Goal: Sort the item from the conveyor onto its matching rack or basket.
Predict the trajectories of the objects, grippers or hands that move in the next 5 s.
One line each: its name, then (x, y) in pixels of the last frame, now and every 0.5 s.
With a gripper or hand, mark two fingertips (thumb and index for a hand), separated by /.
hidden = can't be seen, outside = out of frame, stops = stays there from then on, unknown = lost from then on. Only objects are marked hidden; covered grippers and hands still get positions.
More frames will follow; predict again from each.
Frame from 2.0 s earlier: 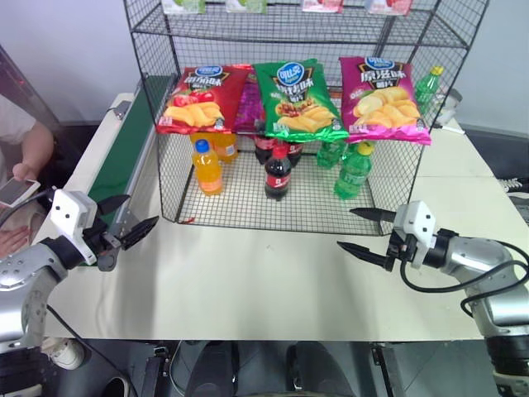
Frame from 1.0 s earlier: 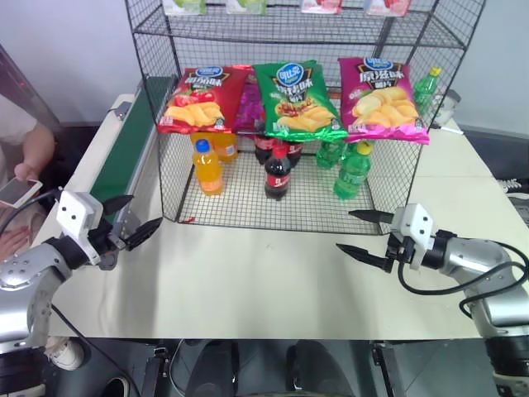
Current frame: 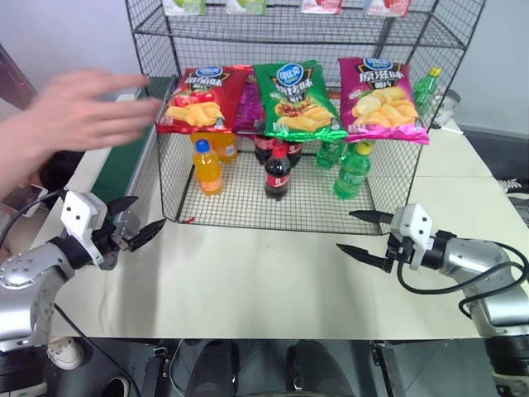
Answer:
green chip bag: (298, 102) (295, 100) (195, 83) (64, 85) (19, 128) (28, 128) (64, 85) (120, 43) (148, 92) (138, 109) (129, 127)
white smartphone: (25, 199) (35, 199) (32, 197) (27, 194) hidden hidden (45, 108) (57, 135) (61, 139) (59, 145) (30, 170)
left gripper: (139, 197)/(166, 219) (139, 196)/(167, 220) (140, 196)/(168, 219) (140, 196)/(168, 218) (140, 195)/(167, 218) (138, 192)/(165, 214) (138, 191)/(166, 214) (139, 190)/(167, 215) (140, 191)/(168, 217) (139, 194)/(166, 220) (129, 202)/(157, 228)
right gripper: (348, 213)/(336, 244) (347, 215)/(335, 246) (345, 213)/(333, 245) (342, 210)/(331, 242) (338, 209)/(328, 241) (336, 207)/(326, 240) (335, 207)/(326, 240) (334, 207)/(325, 240) (332, 208)/(322, 241) (332, 207)/(322, 241) (322, 206)/(314, 240)
hand on the left: (149, 80)/(163, 103) (234, 92)/(271, 113) (135, 47)/(161, 57) (15, 30)/(30, 31) (16, 87)/(41, 93) (44, 114)/(53, 129) (55, 98)/(60, 107) (105, 25)/(106, 37) (134, 90)/(141, 103) (59, 135)/(69, 125) (26, 231)/(34, 240)
hand on the right: (23, 184)/(37, 189) outside outside (21, 180)/(40, 184) outside outside (31, 106)/(41, 104) (49, 131)/(66, 146) (51, 144)/(69, 150) (50, 147)/(66, 154) (29, 162)/(46, 175)

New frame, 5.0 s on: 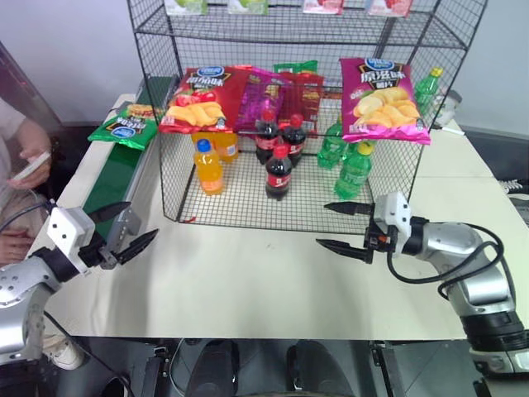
green chip bag: (130, 126) (120, 146) (109, 172) (97, 199) (88, 228) (85, 246) (88, 232) (149, 248) (201, 237) (239, 244) (245, 246)
white smartphone: (30, 169) (27, 195) (26, 196) (24, 197) (21, 194) (12, 184) (12, 184) (19, 182) (23, 188) stops
left gripper: (131, 203)/(159, 229) (91, 191)/(130, 216) (62, 217)/(96, 248) (42, 238)/(73, 271) (43, 240)/(70, 269) (61, 246)/(74, 261) (74, 246)/(79, 251) (147, 260)/(142, 265) (191, 245)/(183, 246) (225, 252)/(216, 250) (232, 252)/(224, 251)
right gripper: (323, 206)/(315, 240) (300, 212)/(295, 247) (290, 212)/(288, 251) (284, 219)/(285, 262) (282, 245)/(290, 291) (281, 239)/(285, 284) (282, 235)/(285, 280) (288, 231)/(293, 270) (299, 227)/(308, 252) (300, 233)/(287, 267) (289, 244)/(278, 276)
hand on the left: (26, 231)/(35, 240) (13, 232)/(20, 245) (16, 234)/(23, 245) (19, 235)/(26, 245) (22, 232)/(29, 240) (23, 233)/(29, 239) outside outside (14, 253)/(20, 258) (15, 251)/(23, 254) (18, 246)/(27, 248)
hand on the right: (30, 160)/(46, 174) (24, 182)/(40, 187) (23, 184)/(39, 188) (21, 184)/(38, 189) (17, 182)/(35, 188) (12, 172)/(28, 185) (12, 172)/(28, 185) (10, 175)/(35, 185) (20, 176)/(38, 184) stops

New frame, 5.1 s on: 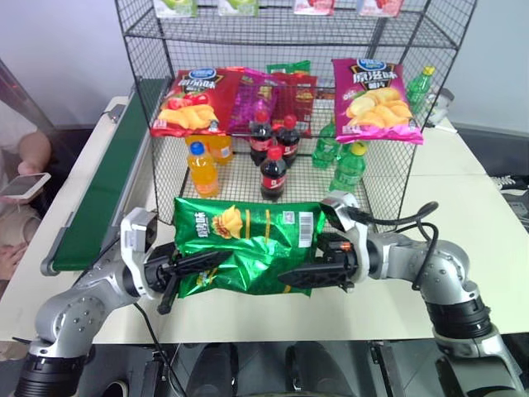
green chip bag: (246, 246) (248, 248) (265, 216) (282, 158) (291, 125) (294, 105) (296, 87) (286, 86) (276, 86) (269, 88) (267, 93)
left gripper: (233, 252)/(225, 251) (232, 249)/(224, 250) (197, 228)/(205, 252) (176, 203)/(191, 225) (177, 195)/(195, 219) (179, 189)/(201, 214) (182, 183)/(208, 208) (184, 186)/(210, 211) (186, 189)/(212, 214) (185, 192)/(211, 217) (180, 195)/(206, 221)
right gripper: (288, 246)/(277, 277) (271, 254)/(264, 263) (283, 233)/(278, 238) (311, 159)/(306, 169) (316, 128)/(310, 138) (313, 112)/(306, 121) (310, 97)/(303, 105) (297, 93)/(290, 101) (283, 91)/(276, 98) (276, 94)/(264, 106) (280, 108)/(264, 125)
hand on the right: (22, 174)/(39, 184) (22, 174)/(39, 184) (24, 176)/(38, 183) (23, 173)/(38, 182) (21, 174)/(37, 182) (19, 174)/(36, 182) (12, 178)/(33, 183) (11, 178)/(31, 184) (13, 175)/(31, 184) (15, 174)/(31, 183) (17, 173)/(33, 183)

